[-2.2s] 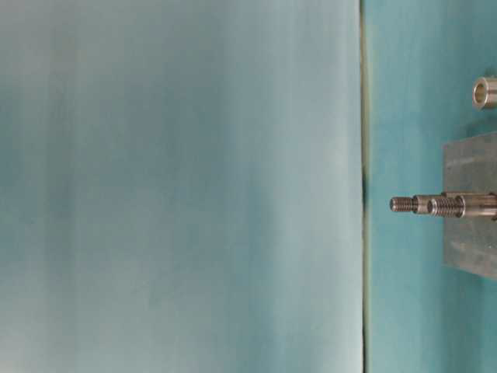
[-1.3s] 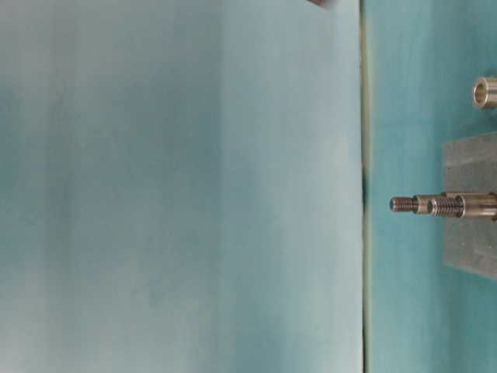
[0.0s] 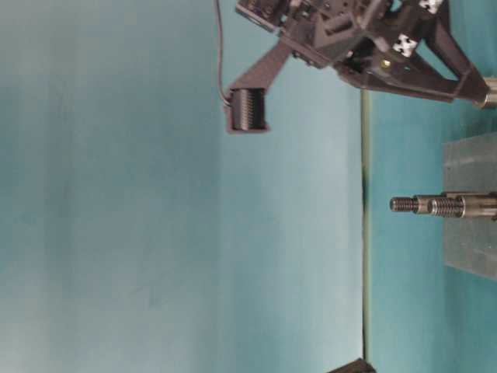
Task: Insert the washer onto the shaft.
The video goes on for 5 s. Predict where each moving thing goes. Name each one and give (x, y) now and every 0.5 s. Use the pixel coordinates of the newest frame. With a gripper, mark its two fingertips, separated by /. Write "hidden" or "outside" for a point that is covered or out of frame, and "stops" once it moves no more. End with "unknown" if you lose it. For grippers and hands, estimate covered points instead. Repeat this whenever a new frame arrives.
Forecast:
metal sleeve washer: (487, 93) (487, 93) (489, 94) (437, 134) (370, 184) (370, 200) (387, 205) (400, 205) (412, 205) (414, 206) (430, 205)
robot's left gripper: (354, 365)/(355, 366) (360, 364)/(362, 366) (362, 364)/(364, 366) (362, 364)/(363, 366) (362, 364)/(364, 366) (363, 364)/(364, 366) (363, 364)/(364, 366) (363, 364)/(364, 366) (367, 364)/(369, 365) stops
robot's right gripper: outside/(467, 102) outside/(492, 99) outside (451, 130)/(437, 129) (380, 199)/(369, 195) (403, 214)/(389, 210) (424, 219)/(409, 215) (423, 213)/(408, 210) (436, 214)/(403, 206) (465, 215)/(425, 208) (459, 207)/(425, 201)

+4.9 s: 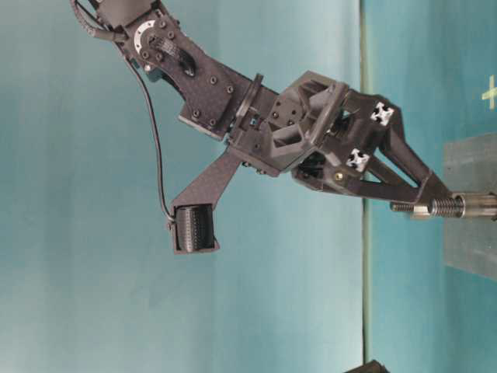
metal sleeve washer: (422, 205) (438, 204) stops
metal sleeve washer: hidden hidden hidden hidden hidden hidden (472, 97) (467, 126) (460, 162) (453, 198) (463, 206)
robot's left gripper: (370, 365)/(371, 367) (366, 359)/(367, 360) (371, 356)/(373, 357) (373, 356)/(375, 357) (374, 356)/(375, 357) (381, 355)/(383, 356) (381, 355)/(383, 356) (375, 351)/(376, 352) (375, 351)/(377, 352) (379, 353)/(380, 354) (380, 354)/(382, 356)
robot's right gripper: (470, 208)/(432, 204) (450, 196)/(419, 190) outside/(481, 98) outside outside outside outside (437, 174)/(421, 175) (457, 207)/(438, 207) (484, 213)/(463, 212) outside/(469, 203)

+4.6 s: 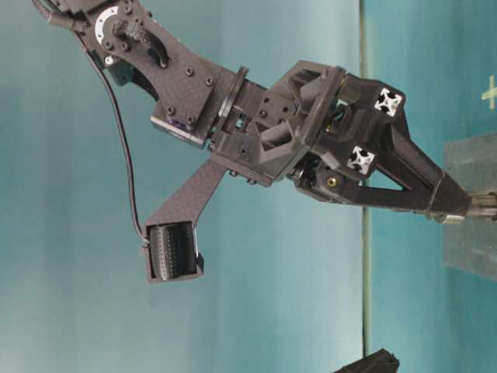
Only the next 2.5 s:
metal sleeve washer: (451, 206) (467, 207) (482, 207) stops
robot's left gripper: (380, 354)/(381, 355) (379, 354)/(381, 356) (386, 365)/(388, 366) (377, 369)/(378, 370) (373, 369)/(374, 371) outside
robot's right gripper: (490, 206)/(469, 206) outside/(483, 201) outside/(487, 208) outside (471, 198)/(439, 195) (390, 149)/(369, 153)

